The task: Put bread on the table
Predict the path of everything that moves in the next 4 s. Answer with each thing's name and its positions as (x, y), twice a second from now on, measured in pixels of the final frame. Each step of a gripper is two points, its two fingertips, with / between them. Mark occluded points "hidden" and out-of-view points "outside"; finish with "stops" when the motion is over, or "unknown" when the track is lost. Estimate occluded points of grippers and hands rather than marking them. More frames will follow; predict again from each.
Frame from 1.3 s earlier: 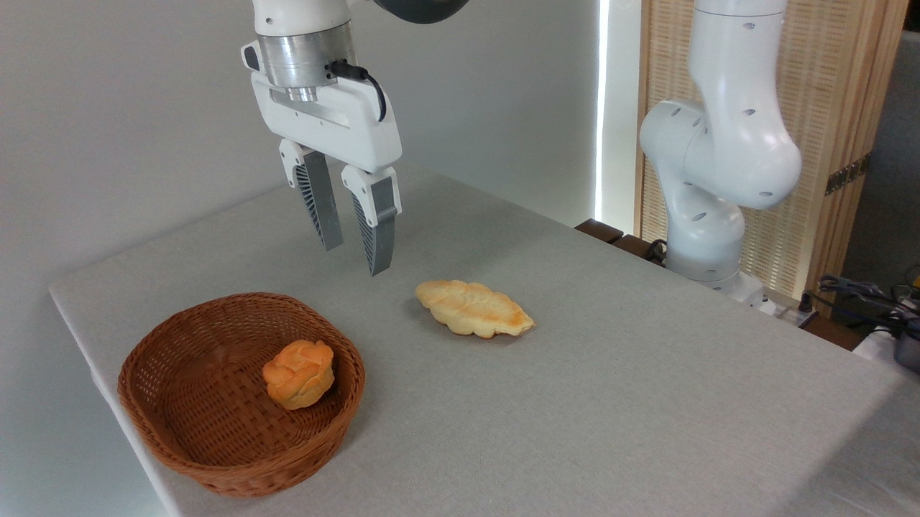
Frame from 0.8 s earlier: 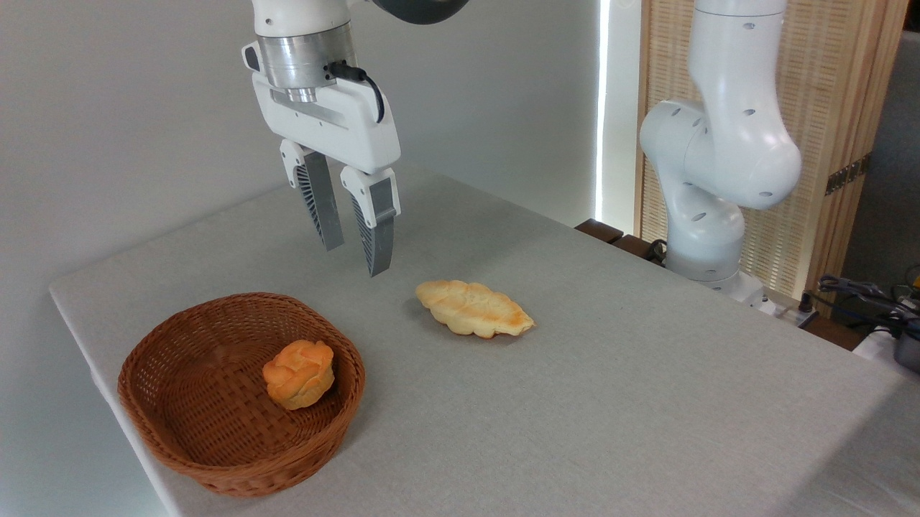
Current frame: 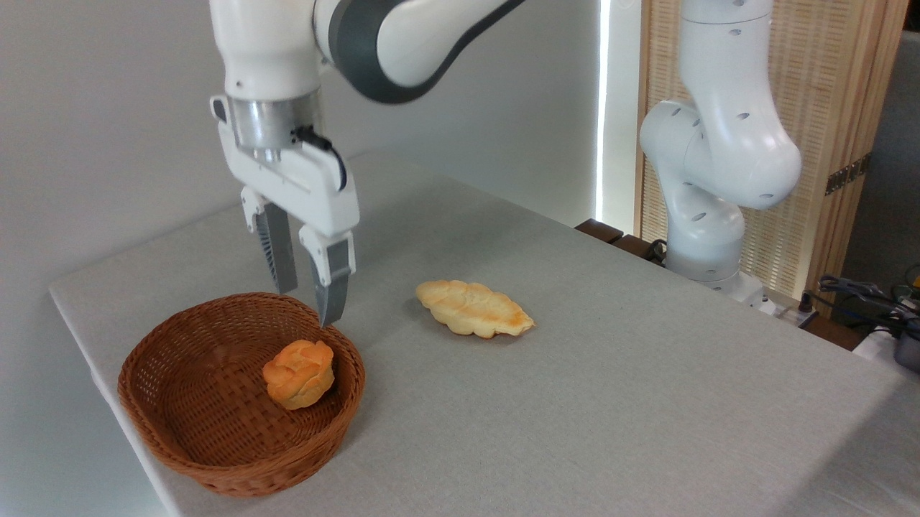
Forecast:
round orange bread roll: (299, 373) (299, 373) (298, 373) (299, 374) (283, 347) (331, 296) (378, 286) (381, 308) (383, 308)
robot gripper: (287, 289)/(329, 323) (285, 337)/(323, 372) (285, 356)/(319, 389) (288, 362)/(310, 383) (273, 335)/(291, 350) (319, 283)/(337, 298) (367, 277)/(385, 292) (356, 272)/(383, 295) (308, 235)/(344, 265)

